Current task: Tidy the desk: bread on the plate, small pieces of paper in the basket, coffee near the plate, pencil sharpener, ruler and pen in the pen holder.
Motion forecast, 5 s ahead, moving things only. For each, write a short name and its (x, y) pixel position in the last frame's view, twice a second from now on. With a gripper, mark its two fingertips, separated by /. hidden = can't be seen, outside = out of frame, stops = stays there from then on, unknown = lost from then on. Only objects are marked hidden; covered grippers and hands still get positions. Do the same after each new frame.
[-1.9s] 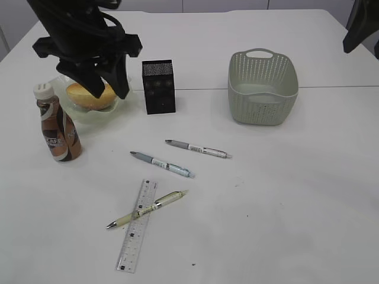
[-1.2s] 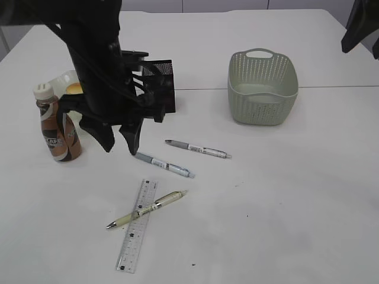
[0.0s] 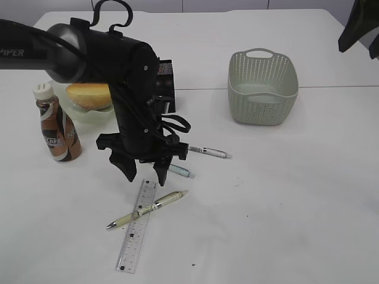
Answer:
clear plastic ruler: (137, 226) (137, 226) (137, 226) (137, 226) (135, 226) (132, 225) (129, 224) (127, 218) (124, 205) (120, 187) (125, 142)
robot's left gripper: (136, 179)/(162, 182) (136, 188)/(161, 192) (137, 188)/(162, 192) (135, 188)/(160, 191) (134, 189)/(158, 193) (138, 192)/(153, 194) (138, 193)/(152, 195) (137, 186)/(152, 189) (139, 176)/(154, 179) (134, 162)/(149, 166) (136, 102)/(151, 106)

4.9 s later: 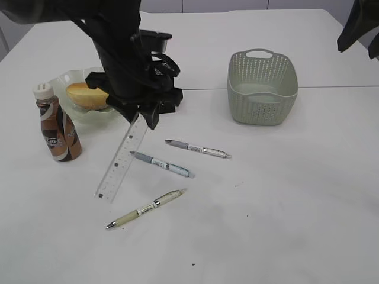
clear plastic ruler: (123, 156) (135, 99) (149, 60) (156, 37) (159, 34) (158, 47) (157, 60) (154, 68) (148, 72) (143, 76) (143, 76)
robot's left gripper: (137, 122)/(153, 125) (146, 62)/(160, 66) (153, 15)/(167, 19) outside outside outside/(170, 0) (153, 10)/(164, 12) (153, 19)/(164, 21) (150, 21)/(166, 23) (145, 22)/(163, 25) outside
robot's right gripper: (342, 46)/(367, 52) (342, 46)/(367, 52) (342, 46)/(367, 52) (342, 46)/(367, 52) (348, 47)/(374, 52) stops

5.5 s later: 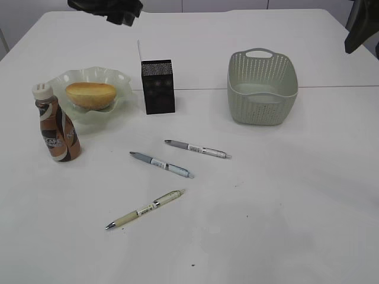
robot's left gripper: (109, 13)/(131, 21) (119, 62)/(135, 74) (127, 96)/(135, 111) (149, 101)/(154, 117) (155, 129)/(158, 145) (156, 132)/(155, 149) (157, 149)/(154, 165) (159, 149)/(158, 165) (160, 152)/(159, 168) (160, 156)/(158, 170) (159, 160)/(158, 174)

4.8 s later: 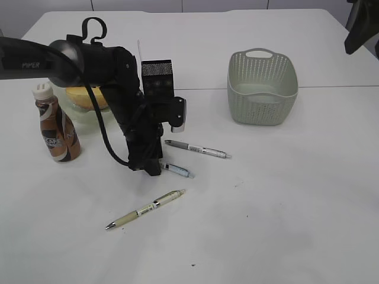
light blue pen: (162, 164) (159, 167) (156, 170) (154, 172) (152, 175) (150, 177) (150, 174) (147, 164) (142, 166) (138, 156) (142, 125)
robot's left gripper: (159, 160)/(158, 174) (160, 161)/(158, 175) (154, 172)/(152, 185) (153, 168)/(151, 182) (151, 175)/(149, 188) (149, 180)/(149, 183) (151, 176)/(152, 177) (151, 159)/(153, 160) (141, 169)/(144, 170) (141, 165)/(144, 165) (139, 118)/(142, 119)

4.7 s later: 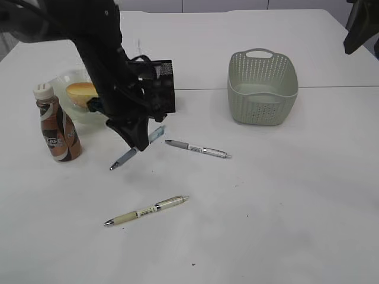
light blue pen: (138, 148) (144, 112) (150, 77) (156, 41) (159, 38) (161, 36) (163, 34) hidden hidden (160, 82) (160, 82)
robot's left gripper: (141, 149)/(144, 149) (140, 105)/(143, 106) (152, 100)/(154, 101) (157, 43)/(160, 44) (156, 18)/(159, 18) (161, 27)/(164, 27) (162, 35)/(164, 36) (158, 39)/(161, 40) (154, 42)/(165, 44) outside outside/(129, 1)

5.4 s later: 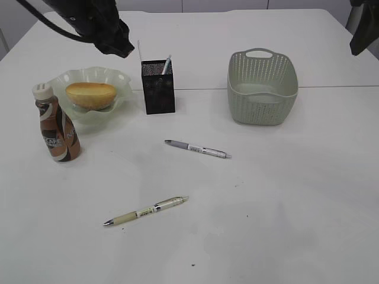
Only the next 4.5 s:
robot's left gripper: (116, 42)/(128, 52) (134, 78)/(140, 89) (136, 84)/(136, 96) (163, 113)/(161, 124) (169, 120)/(166, 132) (172, 126)/(171, 137) (149, 151)/(150, 162) (152, 155)/(160, 167) (162, 178)/(171, 190) (145, 204)/(153, 217)
robot's right gripper: (356, 49)/outside (352, 48)/(377, 51) stops

